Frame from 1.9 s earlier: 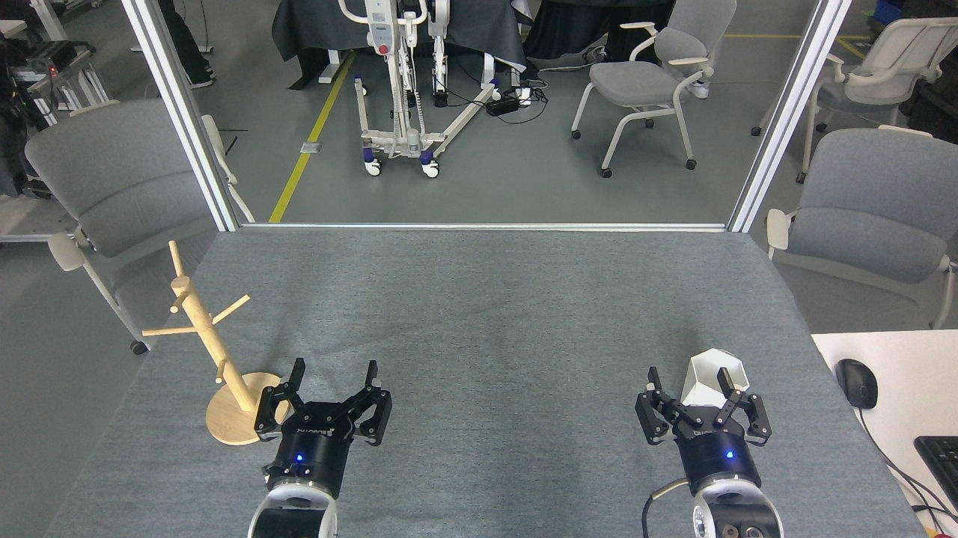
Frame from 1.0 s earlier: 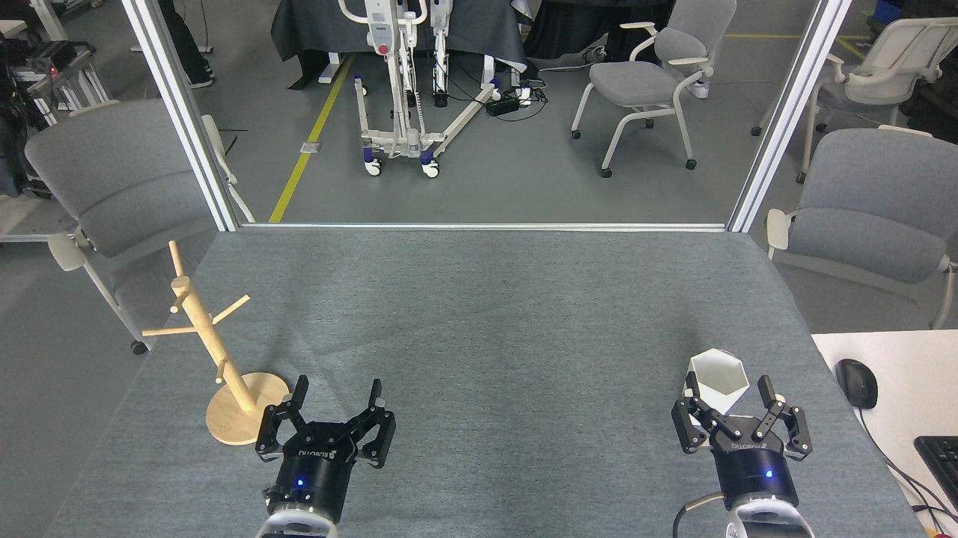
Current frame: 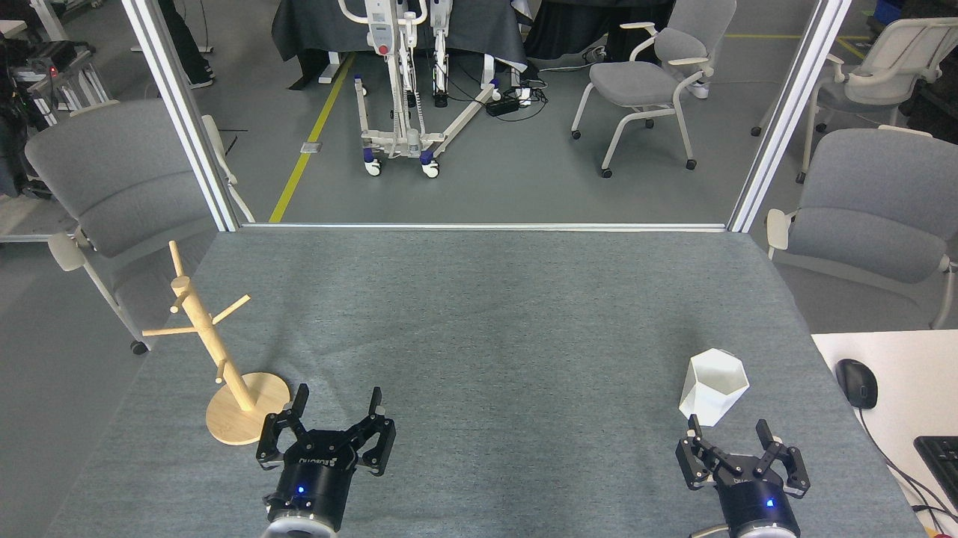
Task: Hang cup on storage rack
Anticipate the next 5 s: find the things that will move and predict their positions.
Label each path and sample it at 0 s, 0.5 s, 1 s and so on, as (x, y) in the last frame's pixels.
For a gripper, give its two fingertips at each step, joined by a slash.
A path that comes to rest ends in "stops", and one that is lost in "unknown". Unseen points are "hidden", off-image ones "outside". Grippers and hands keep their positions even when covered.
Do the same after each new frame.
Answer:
white hexagonal cup: (714, 387) (714, 387) (714, 387) (714, 387) (714, 387) (714, 387) (714, 387) (714, 387) (713, 383) (723, 336) (712, 247)
robot's left gripper: (298, 382)/(365, 383) (297, 382)/(365, 382) (298, 382)/(365, 382) (298, 383)/(365, 383) (298, 385)/(365, 384) (295, 387)/(362, 386) (295, 388)/(362, 386) (295, 388)/(362, 387) (295, 388)/(362, 386) (294, 389)/(361, 387) (335, 391)/(399, 410)
robot's right gripper: (756, 423)/(694, 421) (753, 413)/(691, 409) (748, 401)/(688, 397) (748, 395)/(689, 390) (750, 394)/(691, 389) (749, 388)/(690, 382) (746, 380)/(688, 374) (740, 380)/(683, 374) (718, 370)/(699, 368) (732, 319)/(713, 317) (719, 229)/(698, 226)

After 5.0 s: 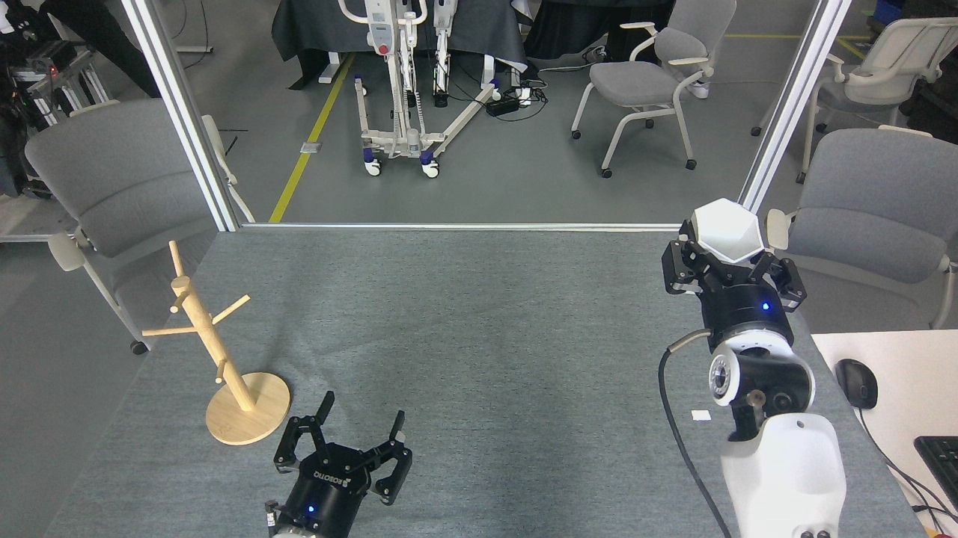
white hexagonal cup: (721, 247) (604, 250) (549, 294) (533, 306) (516, 321) (504, 334) (502, 339) hidden (389, 411) (237, 466) (81, 416)
robot's left gripper: (324, 388)/(389, 402) (439, 372)/(494, 415) (461, 316)/(507, 364) (475, 313)/(520, 360) (487, 306)/(531, 353) (521, 332)/(523, 334) (519, 348)/(519, 348) (514, 360)/(514, 360) (454, 388)/(454, 388) (269, 471)/(269, 471) (74, 414)/(74, 414)
robot's right gripper: (726, 230)/(705, 228) (614, 236)/(588, 230) (558, 283)/(535, 279) (544, 296)/(521, 293) (520, 318)/(497, 316) (507, 329)/(485, 328) (531, 342)/(461, 337) (529, 303)/(456, 300) (613, 250)/(544, 239) (720, 329)/(656, 323) (728, 368)/(663, 363)

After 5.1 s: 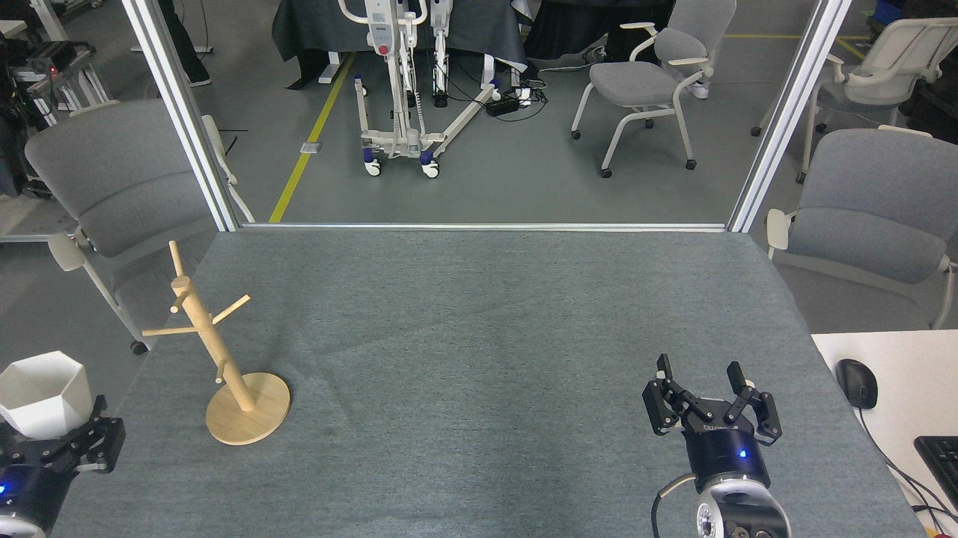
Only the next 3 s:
white hexagonal cup: (48, 396) (79, 360) (121, 350) (153, 351) (174, 363) (178, 370) (178, 371)
robot's left gripper: (60, 392)/(60, 392) (88, 354)/(88, 354) (128, 344)/(128, 344) (157, 345)/(157, 345) (130, 358)/(202, 370) (150, 404)/(218, 414) (245, 424)/(307, 433)
robot's right gripper: (728, 366)/(663, 362) (727, 357)/(662, 352) (727, 349)/(663, 345) stops

